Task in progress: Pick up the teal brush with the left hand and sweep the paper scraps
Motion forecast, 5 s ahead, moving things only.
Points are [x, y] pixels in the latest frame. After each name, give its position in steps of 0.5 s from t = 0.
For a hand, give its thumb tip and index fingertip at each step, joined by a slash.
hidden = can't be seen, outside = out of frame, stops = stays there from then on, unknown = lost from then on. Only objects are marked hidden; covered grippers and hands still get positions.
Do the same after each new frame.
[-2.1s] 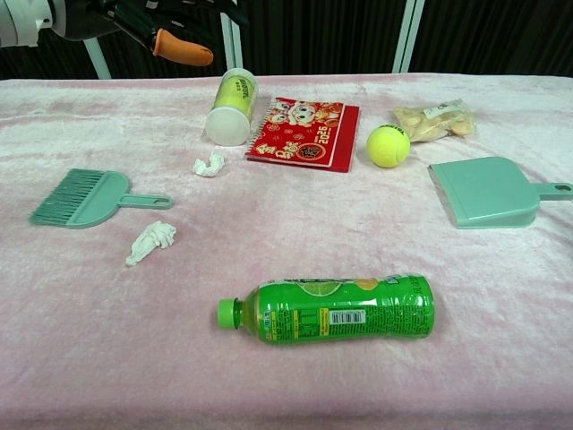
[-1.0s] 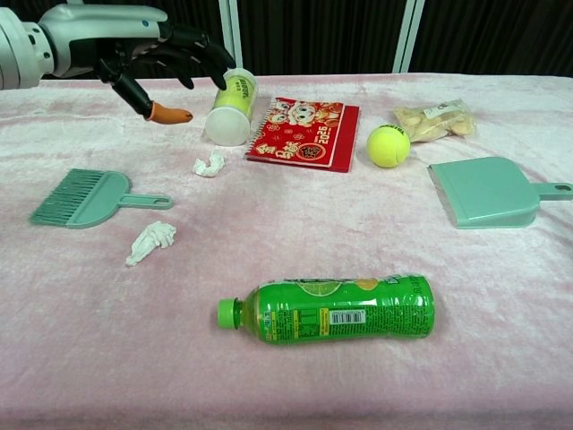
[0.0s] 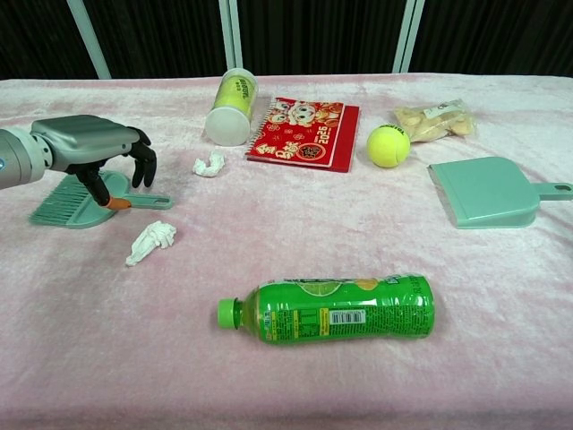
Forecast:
teal brush: [93, 199] [93, 199] [90, 199] [71, 204] [68, 220] [83, 243] [151, 229] [232, 181] [242, 134] [206, 177] [226, 196]
long crumpled white paper scrap: [151, 242] [151, 242] [151, 242] [151, 242] [151, 242] [151, 242] hidden [224, 233] [216, 240] [216, 240] [223, 239]
left robot hand: [129, 204]/[148, 185] [141, 209]/[155, 192] [141, 208]/[152, 192] [122, 209]/[135, 191] [121, 217]/[132, 199] [137, 230]/[145, 210] [197, 204]/[200, 186] [265, 138]/[263, 120] [268, 83]/[264, 66] [229, 133]/[228, 116] [251, 154]/[248, 136]

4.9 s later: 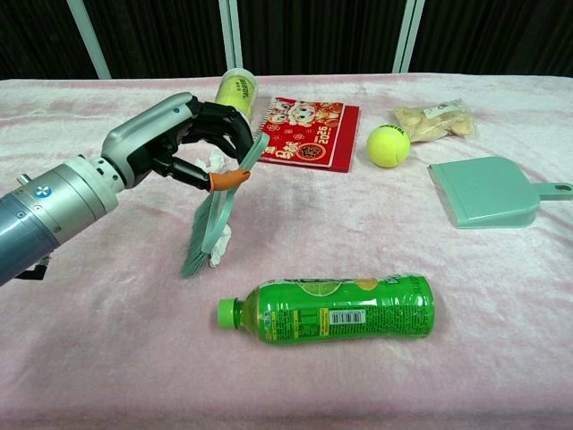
teal brush: [218, 211] [261, 136] [249, 119] [209, 123] [197, 148] [224, 157] [277, 125] [286, 104] [231, 139] [147, 155] [73, 188]
long crumpled white paper scrap: [216, 240] [254, 235] [261, 234] stops
small crumpled white paper scrap: [209, 165] [209, 165] [209, 165] [209, 165] [209, 165] hidden hidden [287, 167] stops
left robot hand: [248, 175]/[247, 158] [262, 69]/[250, 50] [266, 65]/[259, 47] [242, 89]/[242, 71] [234, 122]/[236, 105] [261, 130]/[262, 113] [299, 75]/[293, 60] [304, 46]/[297, 30] [274, 111]/[276, 93] [196, 143]/[205, 123] [131, 188]/[141, 172]

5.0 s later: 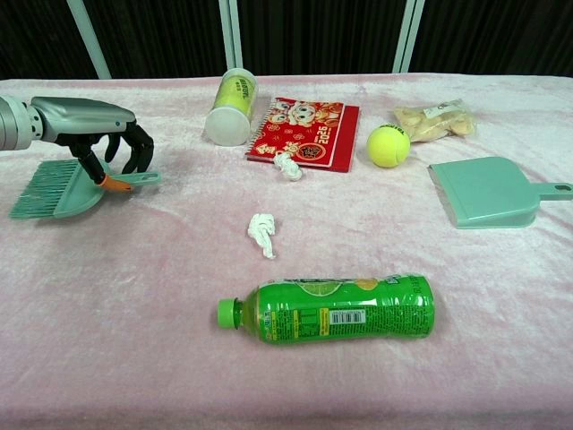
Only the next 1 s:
teal brush: [73, 188] [85, 192] [85, 192]
left robot hand: [131, 188]/[141, 172] [119, 198]/[172, 153] [83, 122]/[125, 49]

